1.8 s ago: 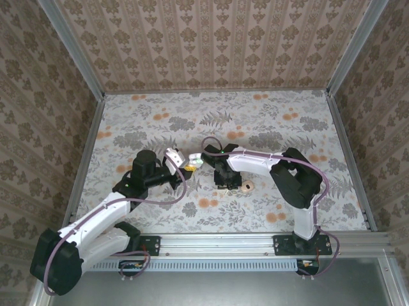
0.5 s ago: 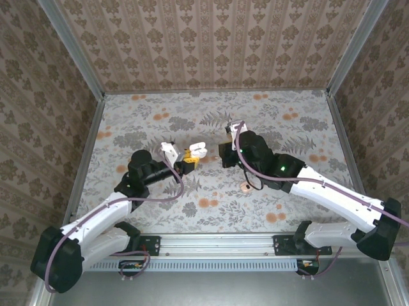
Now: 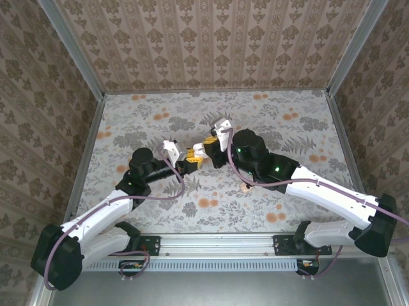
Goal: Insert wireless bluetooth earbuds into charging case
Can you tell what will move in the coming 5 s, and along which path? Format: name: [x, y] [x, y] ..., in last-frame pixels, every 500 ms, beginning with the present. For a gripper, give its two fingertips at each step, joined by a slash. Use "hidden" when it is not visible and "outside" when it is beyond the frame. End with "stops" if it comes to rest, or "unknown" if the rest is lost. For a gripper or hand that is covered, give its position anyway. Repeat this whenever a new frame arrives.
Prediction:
white charging case: [200, 150] [199, 149] [199, 148] [199, 147] [199, 145] [199, 145] [199, 145] [198, 144] [198, 144] [197, 144] [190, 146]
robot's left gripper: [201, 154]/[202, 157] [201, 153]/[202, 156] [200, 152]/[202, 155] [200, 151]/[202, 154] [200, 150]/[201, 152] [200, 150]/[201, 153] [199, 150]/[201, 153] [198, 150]/[200, 152] [198, 150]/[200, 152] [196, 149]/[198, 152] [188, 151]/[190, 154]
robot's right gripper: [204, 141]/[205, 140] [194, 145]/[195, 145] [193, 147]/[194, 146] [191, 151]/[195, 146] [196, 145]/[208, 138] [197, 137]/[201, 135] [192, 149]/[193, 149] [195, 145]/[197, 145] [196, 148]/[196, 148] [205, 137]/[207, 136] [215, 146]/[222, 145]

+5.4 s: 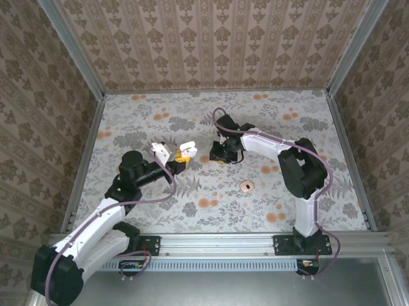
white charging case: [188, 150] [190, 152] [193, 151] [193, 151] [192, 150] [191, 149] [190, 150] [190, 151] [191, 151] [193, 151] [199, 149]
robot's left gripper: [187, 154]/[189, 157] [188, 156]/[190, 159] [192, 155]/[193, 158] [191, 155]/[193, 157] [191, 154]/[193, 157] [189, 153]/[191, 156] [188, 155]/[190, 157] [189, 155]/[190, 158] [190, 155]/[192, 157] [191, 156]/[193, 158] [197, 153]/[199, 155]
robot's right gripper: [212, 159]/[217, 160] [211, 161]/[217, 163] [215, 154]/[222, 156] [218, 153]/[225, 154] [216, 152]/[222, 153] [215, 157]/[220, 158] [215, 157]/[220, 157] [218, 158]/[220, 158] [218, 151]/[220, 151] [220, 164]/[227, 164] [218, 159]/[225, 159]

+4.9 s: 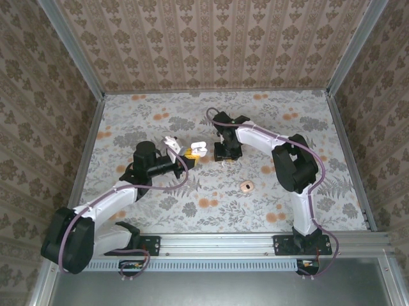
white charging case: [199, 149] [199, 149] [199, 148] [200, 146] [204, 141] [206, 134] stops
white earbud: [223, 164] [223, 164] [224, 165] hidden hidden [213, 130] [211, 132] stops
robot's left gripper: [197, 153]/[199, 156] [197, 153]/[199, 155] [197, 152]/[199, 155] [198, 152]/[200, 155] [203, 144]/[204, 147] [206, 139]/[207, 142] stops
robot's right gripper: [219, 160]/[226, 159] [219, 162]/[226, 161] [222, 162]/[225, 162] [223, 148]/[225, 148] [224, 123]/[225, 123] [215, 122]/[216, 122] [214, 125]/[215, 125] [213, 128]/[214, 128] [210, 129]/[214, 128] [207, 129]/[217, 127] [224, 120]/[227, 120]

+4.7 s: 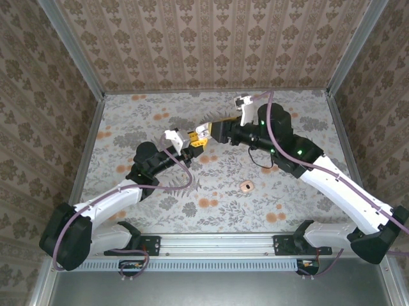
white charging case: [204, 131] [206, 131] [207, 132] [207, 132] [207, 132] [208, 132] [208, 132] [210, 133] [214, 136] [217, 138] [213, 137]
white earbud: [206, 133] [210, 133] [210, 134] hidden [211, 133] hidden hidden hidden hidden [221, 140] hidden
robot's left gripper: [205, 136]/[207, 138] [205, 136]/[207, 139] [207, 136]/[209, 139] [207, 136]/[209, 139] [207, 136]/[209, 139] [207, 136]/[209, 139] [207, 137]/[209, 140] [210, 138]/[211, 141] [214, 140]/[215, 143] [216, 142]/[217, 145] [217, 143]/[217, 146]
robot's right gripper: [210, 123]/[220, 121] [219, 127]/[221, 127] [213, 132]/[214, 132] [208, 133]/[209, 133] [210, 130]/[212, 130] [212, 131]/[214, 131] [208, 132]/[210, 133] [207, 126]/[211, 127] [224, 123]/[229, 123] [218, 125]/[220, 126] [214, 132]/[216, 133]

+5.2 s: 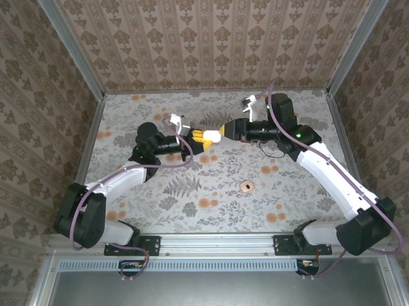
white charging case: [212, 136] [182, 140] [179, 154] [178, 156] [178, 156] [178, 156] hidden hidden hidden hidden [178, 156]
pink charging case: [247, 186] [247, 186] [247, 186] [247, 186] [244, 184] [241, 180] [236, 163] [230, 146] [227, 134] [222, 128] [216, 123]
robot's left gripper: [211, 138]/[212, 140] [181, 143]/[183, 143] [174, 158]/[181, 155] [162, 153]/[173, 151] [160, 151]/[171, 149] [167, 142]/[177, 143] [200, 140]/[208, 148] [223, 139]/[231, 148] [230, 132]/[235, 138] [219, 127]/[221, 128] [219, 126]/[220, 127]
robot's right gripper: [220, 130]/[225, 130] [243, 156]/[254, 159] [244, 186]/[259, 186] [240, 188]/[256, 187] [239, 188]/[253, 186] [236, 179]/[247, 180] [229, 141]/[238, 145] [227, 131]/[235, 137] [225, 131]/[233, 137] [233, 124]/[242, 129] [228, 115]/[231, 118]

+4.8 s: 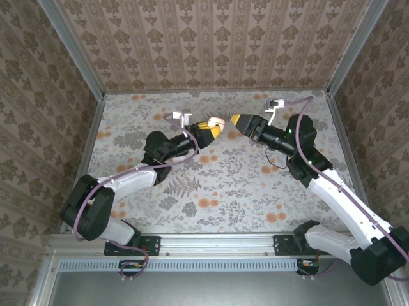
pink charging case: [216, 124] [217, 122] [215, 119] [215, 120] [215, 124] [214, 125] [212, 131] [211, 136] [206, 143] [202, 147] [186, 150]
robot's left gripper: [218, 125]/[219, 127] [220, 123]/[220, 125] [219, 121]/[219, 122] [218, 123]/[218, 125] [219, 125]/[219, 127] [219, 126]/[218, 128] [216, 129]/[215, 133] [214, 136]/[214, 138] [208, 143]/[208, 147] [204, 146]/[205, 149] [185, 148]/[186, 151]
robot's right gripper: [233, 117]/[239, 120] [224, 117]/[226, 118] [219, 121]/[220, 121] [218, 122]/[220, 122] [218, 120]/[219, 120] [218, 121]/[219, 120] [217, 126]/[217, 125] [216, 132]/[218, 131] [223, 133]/[228, 131] [224, 136]/[230, 134] [213, 125]/[222, 126]

